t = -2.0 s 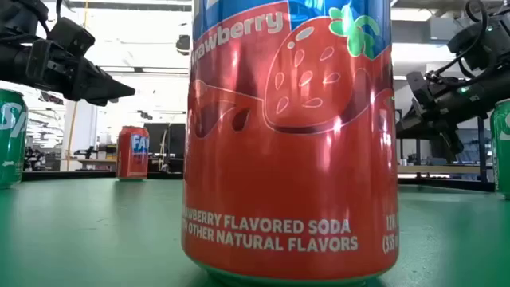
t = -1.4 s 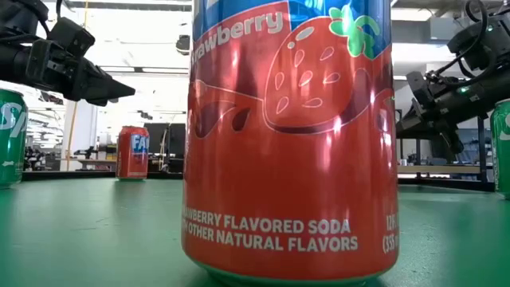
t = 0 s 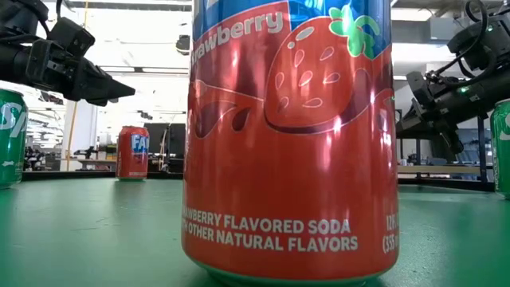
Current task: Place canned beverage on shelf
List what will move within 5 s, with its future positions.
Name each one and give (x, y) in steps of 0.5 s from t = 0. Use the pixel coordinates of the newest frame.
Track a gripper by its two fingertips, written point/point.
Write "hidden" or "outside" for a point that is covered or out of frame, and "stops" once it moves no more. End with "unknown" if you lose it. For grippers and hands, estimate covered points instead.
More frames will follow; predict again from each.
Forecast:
robot's left gripper: (134, 91)/(134, 91) (134, 91)/(134, 91) (137, 90)/(137, 90) (141, 79)/(141, 79) (138, 54)/(138, 54) (137, 54)/(137, 54) (136, 56)/(136, 56) (138, 64)/(138, 64) stops
robot's right gripper: (386, 136)/(388, 138) (386, 136)/(388, 138) (386, 136)/(388, 138) (381, 127)/(382, 129) (371, 48)/(371, 51) (447, 46)/(449, 49) (503, 58)/(505, 60) (506, 58)/outside (499, 60)/(501, 73) outside/(482, 78) outside/(482, 82)

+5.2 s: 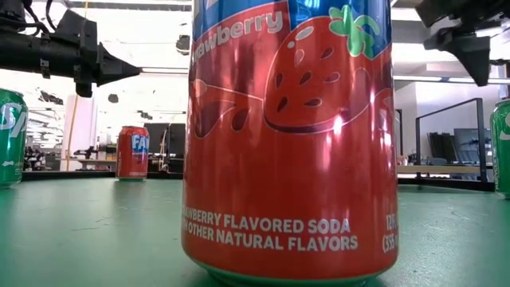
robot's right gripper: outside/(490, 86) outside outside outside outside (507, 93)/outside outside outside (508, 99)/outside outside outside

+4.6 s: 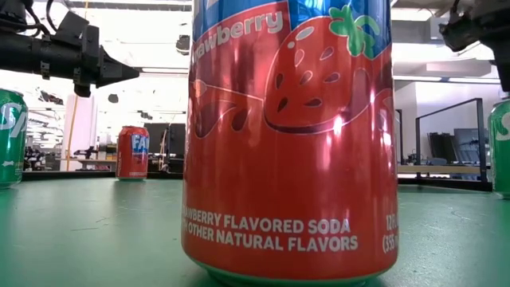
green Sprite can: (502, 149) (502, 149) (501, 148) (501, 149) (501, 149) (501, 149) (501, 149) (498, 140) (449, 107) (381, 78) hidden
robot's left gripper: (138, 72)/(138, 72) (138, 72)/(138, 72) (137, 74)/(137, 74) (137, 73)/(137, 73) (137, 73)/(137, 73) (137, 73)/(137, 73) (137, 76)/(137, 76) (137, 76)/(137, 76) (137, 77)/(137, 77) (137, 83)/(137, 83) (137, 84)/(137, 84)
robot's right gripper: outside outside outside outside outside outside outside/(508, 113) outside (450, 68)/(446, 81) (341, 83)/(344, 89) (306, 115)/(307, 117)

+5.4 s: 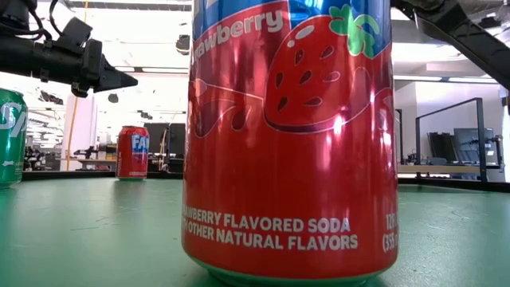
robot's left gripper: (137, 82)/(137, 82) (137, 85)/(137, 85) (137, 84)/(137, 84) (137, 84)/(137, 84) (137, 85)/(137, 85) (139, 92)/(139, 92) (134, 76)/(134, 75) (134, 72)/(146, 70) (134, 111)/(149, 110) (132, 127)/(146, 127) (132, 131)/(146, 131)
robot's right gripper: (302, 119)/(300, 121) (300, 118)/(299, 120) (300, 121)/(299, 123) (299, 120)/(297, 122) (310, 95)/(311, 100) (320, 14)/(316, 36) (339, 1)/(319, 32) (340, 39)/(315, 61) (342, 44)/(313, 60) (343, 54)/(315, 67) (334, 63)/(311, 75)

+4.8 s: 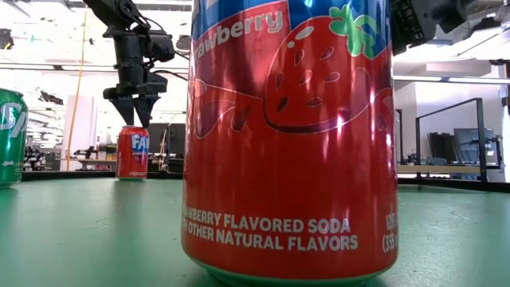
red Fanta can: (132, 153) (132, 153) (134, 153) (161, 118) (199, 70) hidden hidden hidden hidden hidden hidden
robot's left gripper: (133, 129)/(147, 129) (130, 138)/(144, 139) (131, 139)/(142, 140) (166, 108)/(174, 104) (234, 27)/(240, 13) (298, 65)/(303, 56) (310, 88)/(314, 82) (325, 72)/(323, 66) (323, 73)/(322, 68) (300, 72)/(300, 68) (270, 13)/outside
robot's right gripper: (334, 63)/(312, 74) (332, 61)/(310, 74) (331, 61)/(310, 74) (339, 57)/(319, 71) (353, 50)/(340, 65) (358, 44)/(353, 56) (346, 69)/(344, 79) (336, 83)/(328, 98) (328, 80)/(319, 95) (329, 101)/(326, 110) (330, 115)/(337, 120)

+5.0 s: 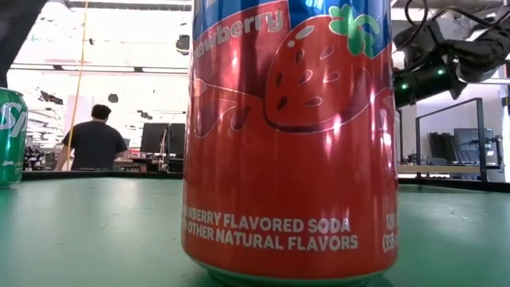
robot's left gripper: (270, 13)/outside (224, 12)/outside outside (201, 7)/outside (198, 12)/(195, 1) (197, 15)/(193, 2) stops
robot's right gripper: (330, 115)/(337, 120) (321, 132)/(331, 134) (326, 132)/(337, 135) (334, 109)/(344, 114) (327, 124)/(337, 127) (328, 133)/(335, 137) (329, 128)/(336, 133) (326, 85)/(332, 94) (343, 114)/(343, 114) (345, 141)/(345, 141) (344, 137)/(344, 137)

